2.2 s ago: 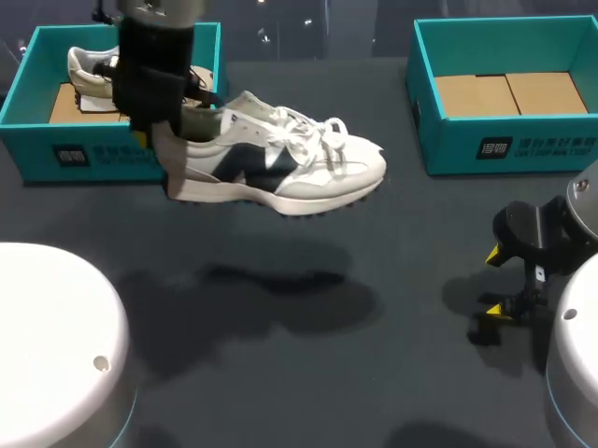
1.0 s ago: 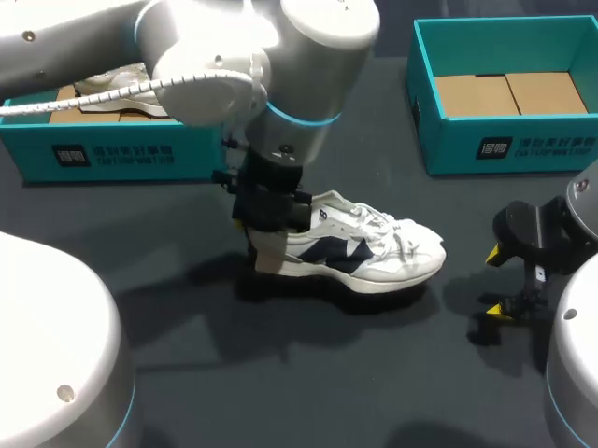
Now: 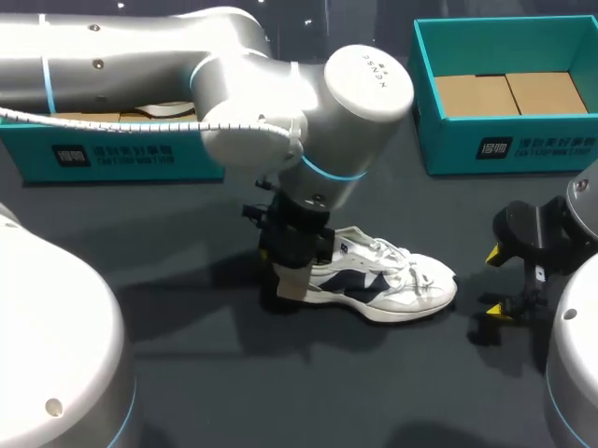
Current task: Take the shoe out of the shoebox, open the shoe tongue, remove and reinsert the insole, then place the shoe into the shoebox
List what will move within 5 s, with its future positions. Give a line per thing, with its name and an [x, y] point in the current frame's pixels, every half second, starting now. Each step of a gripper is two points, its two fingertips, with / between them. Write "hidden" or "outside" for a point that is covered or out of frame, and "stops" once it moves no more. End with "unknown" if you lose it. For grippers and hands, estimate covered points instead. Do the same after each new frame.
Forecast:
robot's left gripper: [273, 257]/[266, 256] [278, 262]/[270, 260] [276, 267]/[269, 265] [276, 268]/[263, 265] [298, 254]/[245, 250] [269, 241]/[209, 238] [235, 206]/[178, 223] [229, 207]/[185, 242] [226, 212]/[202, 257] [214, 230]/[209, 273] [200, 239]/[207, 282]

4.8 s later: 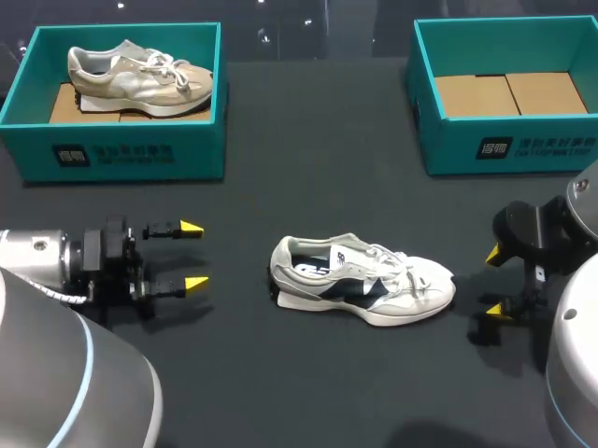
robot's left gripper: [203, 237]/[208, 280] [200, 242]/[206, 286] [213, 244]/[214, 288] [239, 246]/[236, 288] [266, 252]/[262, 292] [280, 256]/[275, 296] [294, 256]/[290, 296] [309, 260]/[305, 299] [319, 261]/[315, 299] stops

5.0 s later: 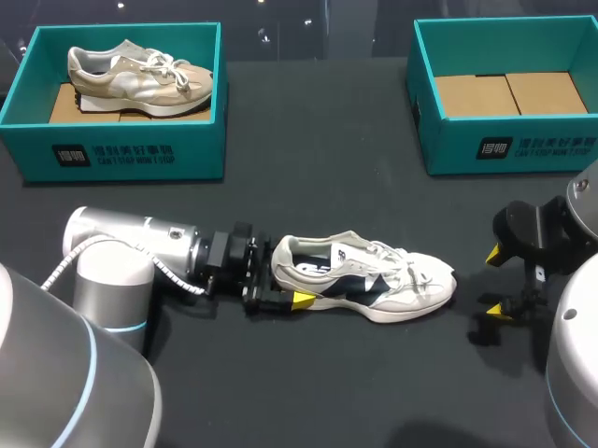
robot's right gripper: [492, 314]/[491, 269] [472, 293]/[483, 255] [417, 267]/[453, 244] [378, 259]/[429, 248] [355, 254]/[411, 248] [334, 254]/[390, 254] [327, 251]/[381, 246] [320, 260]/[372, 251] [324, 267]/[374, 254] [339, 269]/[378, 254] [354, 264]/[373, 256]

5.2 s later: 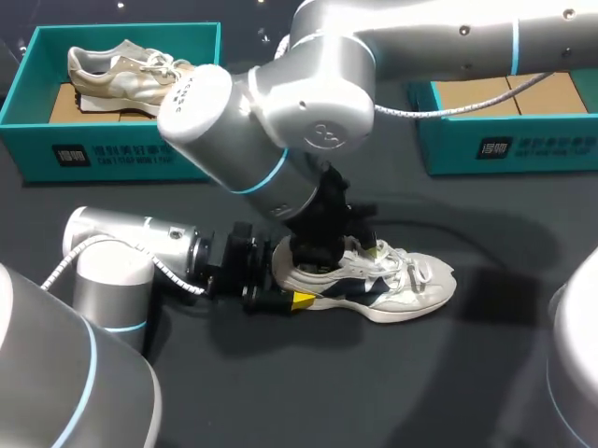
robot's right gripper: [359, 261]/[373, 256] [385, 251]/[387, 251] [407, 251]/[408, 250] [426, 256]/[441, 254] [423, 259]/[474, 259] [422, 246]/[473, 239] [387, 226]/[414, 210] [361, 228]/[361, 228] [334, 246]/[334, 246] [323, 258]/[323, 258] [322, 258]/[322, 258]

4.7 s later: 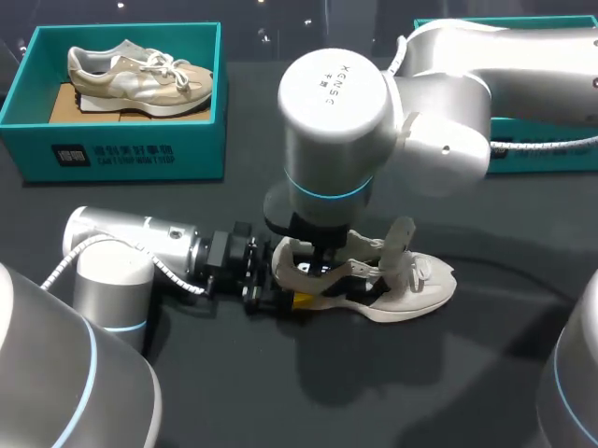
black insole with white logo: [367, 279] [367, 279] [367, 279] [367, 279] [367, 279] [367, 279] [367, 280] [367, 279] [367, 274] [366, 269] [355, 264]
robot's right gripper: [325, 259]/[325, 259] [321, 260]/[321, 259] [328, 267]/[328, 267] [351, 269]/[352, 268] [355, 277]/[361, 262] [354, 285]/[357, 273] [353, 283]/[354, 281] [356, 280]/[356, 278] [364, 272]/[364, 270] [370, 265]/[370, 264] [360, 260]/[360, 258]

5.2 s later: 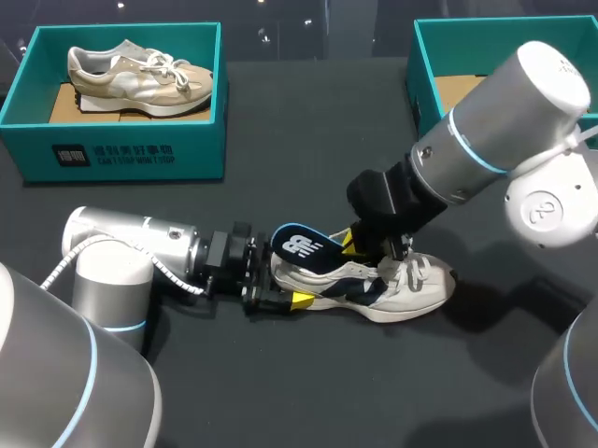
black insole with white logo: [347, 262] [323, 260] [322, 254] [322, 254] [321, 253] [315, 245] [303, 229] [292, 214] [302, 202] [331, 190] [360, 175]
robot's right gripper: [347, 255]/[347, 254] [322, 252]/[322, 251] [318, 254]/[315, 241] [316, 254]/[312, 241] [307, 254]/[305, 245] [304, 240]/[304, 239] [311, 234]/[311, 232] [276, 219]/[275, 217] [284, 201]/[284, 199] [328, 174]/[328, 173] [350, 145]/[350, 144]

